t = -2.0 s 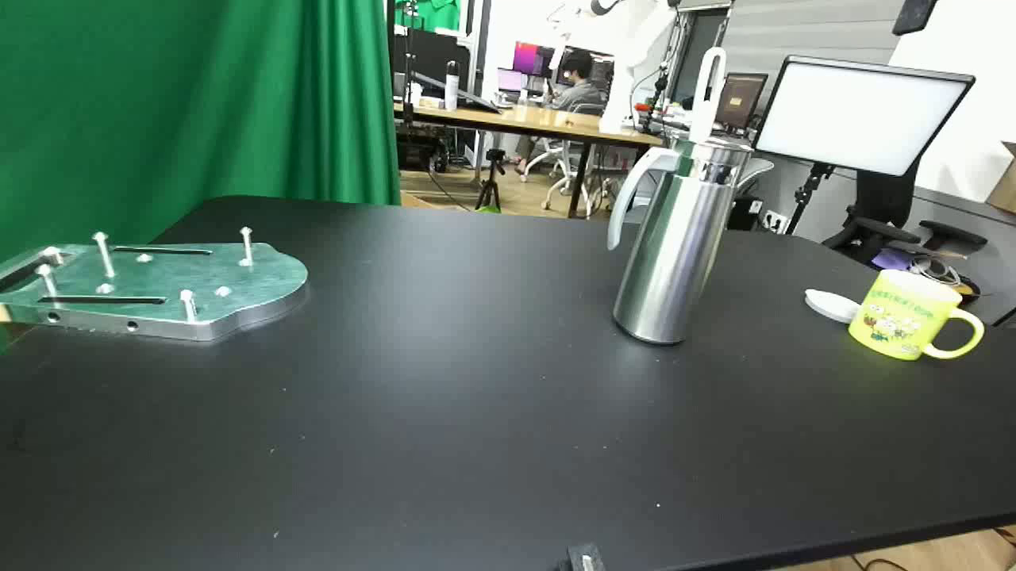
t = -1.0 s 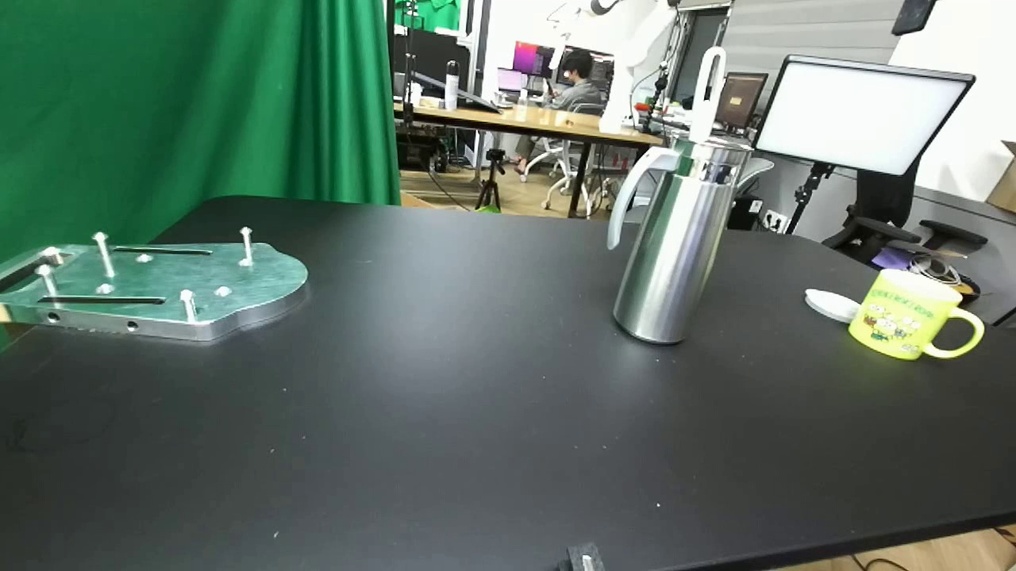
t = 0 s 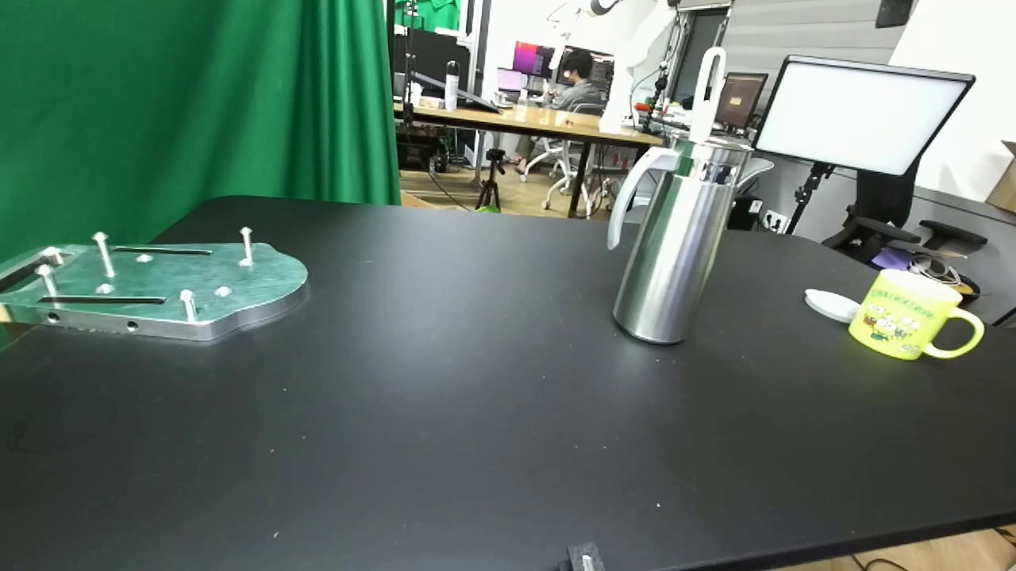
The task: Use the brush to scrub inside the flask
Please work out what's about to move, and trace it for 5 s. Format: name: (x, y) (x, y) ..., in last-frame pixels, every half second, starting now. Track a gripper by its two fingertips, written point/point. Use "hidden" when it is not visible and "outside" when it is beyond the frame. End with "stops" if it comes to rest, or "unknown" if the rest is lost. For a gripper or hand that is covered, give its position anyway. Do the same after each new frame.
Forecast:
white bottle brush: (686, 187) (686, 187) (686, 187) (686, 187) (686, 187) (686, 187) (685, 188) (684, 188) (689, 177) (702, 146) (722, 91)
black robot gripper: (881, 27)/(899, 24) (849, 18)/(867, 16) (840, 19)/(863, 17) (786, 18)/(848, 2) (746, 46)/(811, 32) (717, 84)/(783, 78) (715, 90)/(756, 88) (712, 96)/(730, 98) (718, 84)/(725, 88) (736, 48)/(744, 51) outside

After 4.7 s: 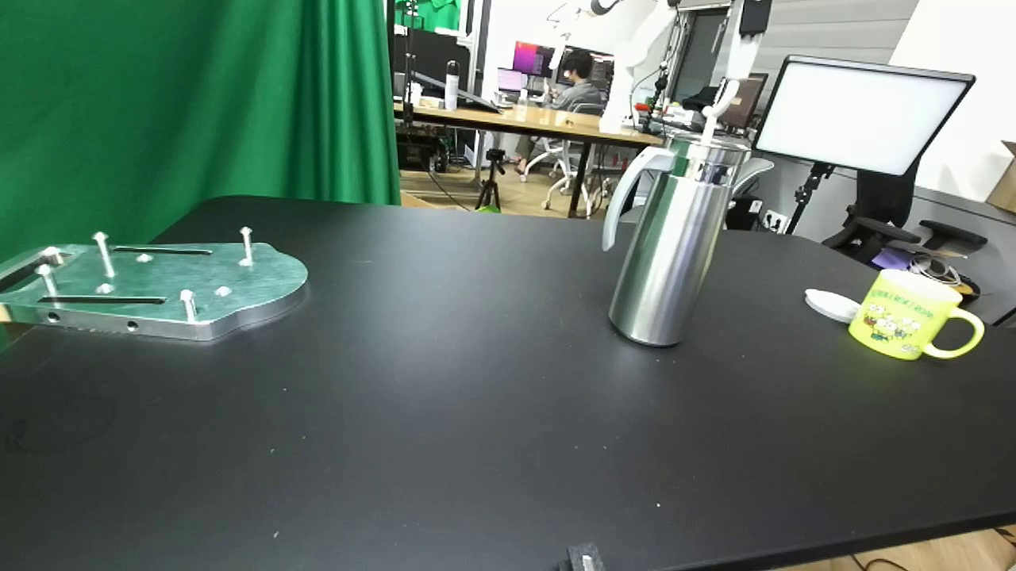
stainless steel flask: (673, 241) (681, 244) (690, 247) (698, 251) (703, 253) (704, 253) (710, 254) (723, 256) (751, 262) (747, 261) (716, 251)
white bottle brush: (708, 132) (734, 56) (726, 98) (718, 145) (743, 90) (762, 52) (740, 133) (759, 134) (810, 60) (768, 123) (737, 150)
black robot gripper: (745, 32)/(752, 33) outside outside (750, 44)/(759, 44) (770, 3)/(778, 3) outside (783, 31)/(793, 30) (773, 67)/(783, 67) outside (802, 14)/(813, 11) (765, 56)/(775, 56)

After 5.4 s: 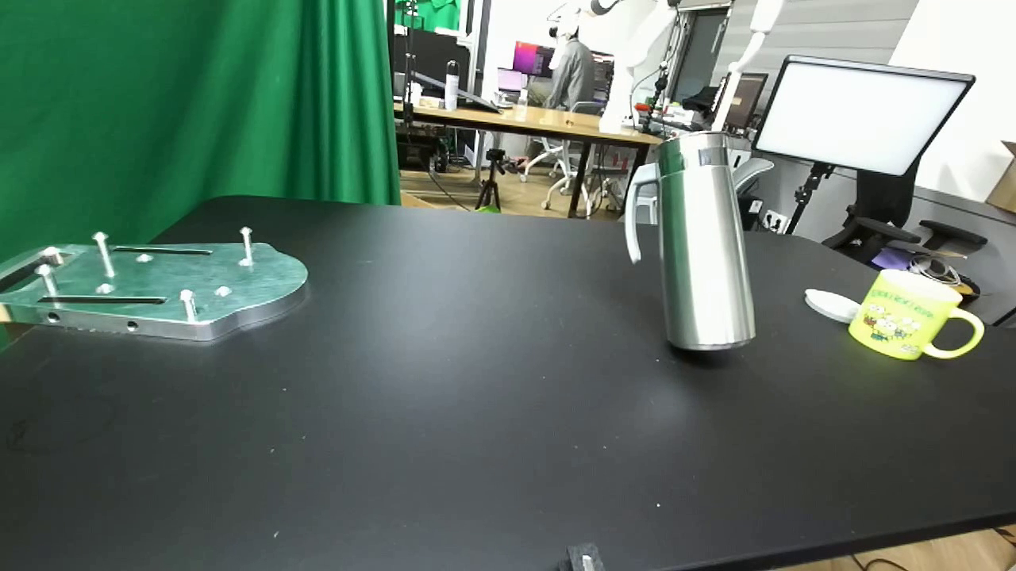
stainless steel flask: (698, 241) (697, 241) (722, 262) (737, 268) (752, 277) (761, 282) stops
white bottle brush: (729, 95) (740, 53) (786, 43) (798, 72) (788, 133) (791, 135) (805, 91) (808, 116) (793, 169) (790, 164) (797, 152)
black robot gripper: outside outside outside outside (827, 43)/(838, 40) outside outside outside (850, 49)/(864, 46) (848, 41)/(862, 38) (856, 27)/(870, 23)

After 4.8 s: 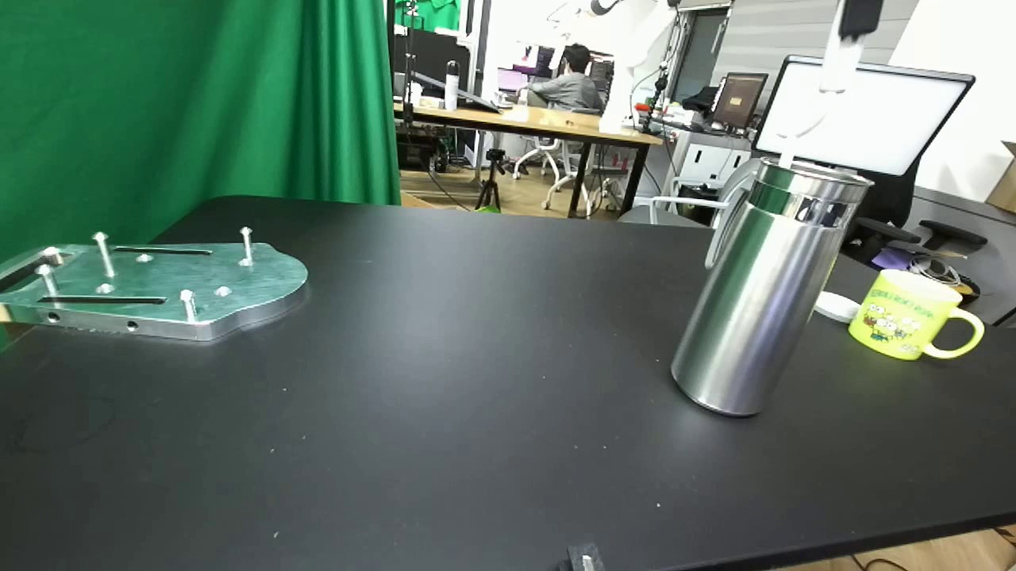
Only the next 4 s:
white bottle brush: (789, 160) (809, 140) (807, 158) (793, 196) (780, 233) (787, 237) (798, 237) stops
black robot gripper: (846, 36)/(860, 33) (871, 12)/(883, 8) (865, 34)/(876, 31) (844, 80)/(854, 78) (822, 126)/(832, 125) (817, 129)/(830, 142) (814, 126)/(832, 154) (811, 122)/(833, 166) (831, 125)/(873, 118)

